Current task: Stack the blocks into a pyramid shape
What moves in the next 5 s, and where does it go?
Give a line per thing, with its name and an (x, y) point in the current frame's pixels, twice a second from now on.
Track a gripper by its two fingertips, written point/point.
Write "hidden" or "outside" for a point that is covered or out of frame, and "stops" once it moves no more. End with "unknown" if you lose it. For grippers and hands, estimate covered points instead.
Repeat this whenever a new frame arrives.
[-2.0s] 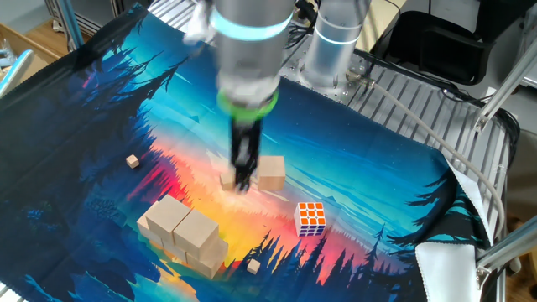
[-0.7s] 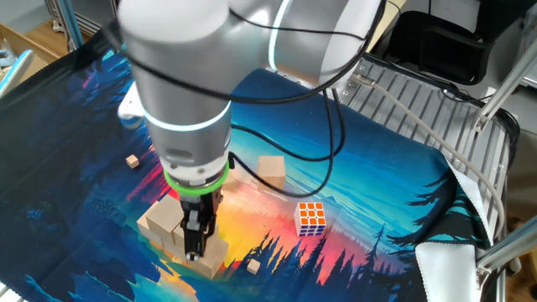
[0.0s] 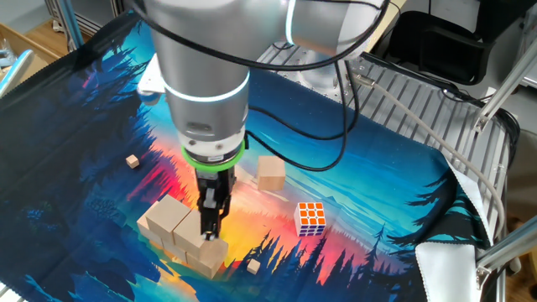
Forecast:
gripper: (214, 235)/(226, 189) (231, 220)/(241, 177) (246, 201)/(254, 162) (249, 195)/(256, 158) (249, 195)/(257, 158) (249, 195)/(257, 158) (249, 193)/(256, 163) (249, 194)/(256, 163) (250, 194)/(255, 163) (249, 197)/(256, 158) (256, 196)/(262, 158)

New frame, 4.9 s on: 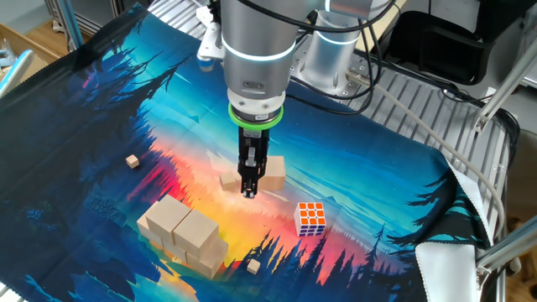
gripper: (251, 195)/(257, 156) (265, 189)/(270, 152) (274, 186)/(276, 149) (275, 183)/(275, 147) (273, 181)/(273, 146) (272, 179)/(273, 146) (274, 178)/(275, 145) (274, 180)/(275, 148) (273, 182)/(275, 150) (272, 186)/(274, 154) (271, 187)/(273, 155)

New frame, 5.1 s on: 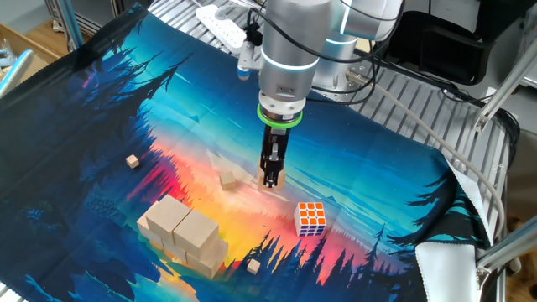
large wooden cube: (271, 173) (271, 175) (271, 176) (272, 171) (272, 169) (267, 165) (263, 161) (250, 162) (238, 165) (235, 165) (234, 165)
gripper: (271, 188)/(273, 156) (271, 184)/(272, 160) (272, 182)/(272, 164) (272, 179)/(274, 160) (270, 175)/(274, 156) (266, 173)/(270, 152) (260, 167)/(266, 146) (242, 169)/(251, 147) (229, 171)/(240, 150) (225, 173)/(237, 151) (225, 175)/(235, 152)

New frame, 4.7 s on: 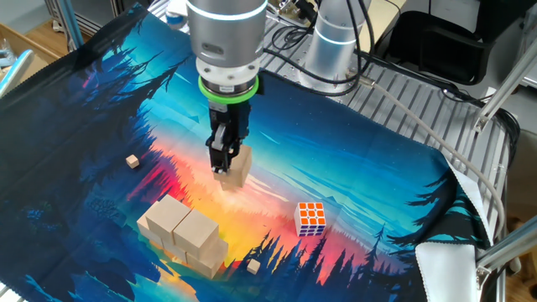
large wooden cube: (233, 165) (234, 165) (235, 164) (235, 164) (231, 164) (221, 172) (208, 187) (200, 194) (192, 199) (187, 206) (184, 211)
gripper: (225, 172)/(236, 150) (226, 172)/(235, 150) (226, 174)/(234, 152) (231, 167)/(240, 146) (225, 169)/(236, 149) (210, 180)/(223, 159) (193, 198)/(209, 176) (187, 201)/(204, 179) (176, 208)/(195, 186) (173, 214)/(193, 192) (172, 215)/(192, 193)

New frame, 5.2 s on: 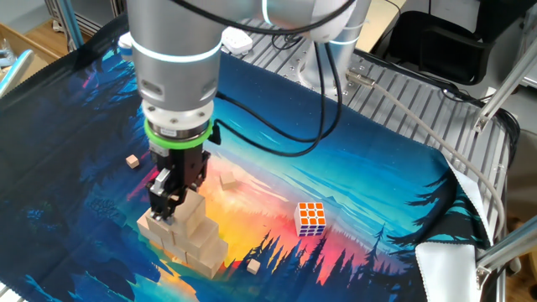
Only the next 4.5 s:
gripper: (169, 219)/(190, 197) (164, 223)/(185, 201) (165, 222)/(186, 200) (163, 222)/(184, 200) (166, 221)/(186, 199) (165, 222)/(185, 200) (166, 220)/(186, 198) (165, 221)/(186, 199) (163, 220)/(188, 190) (163, 213)/(196, 173)

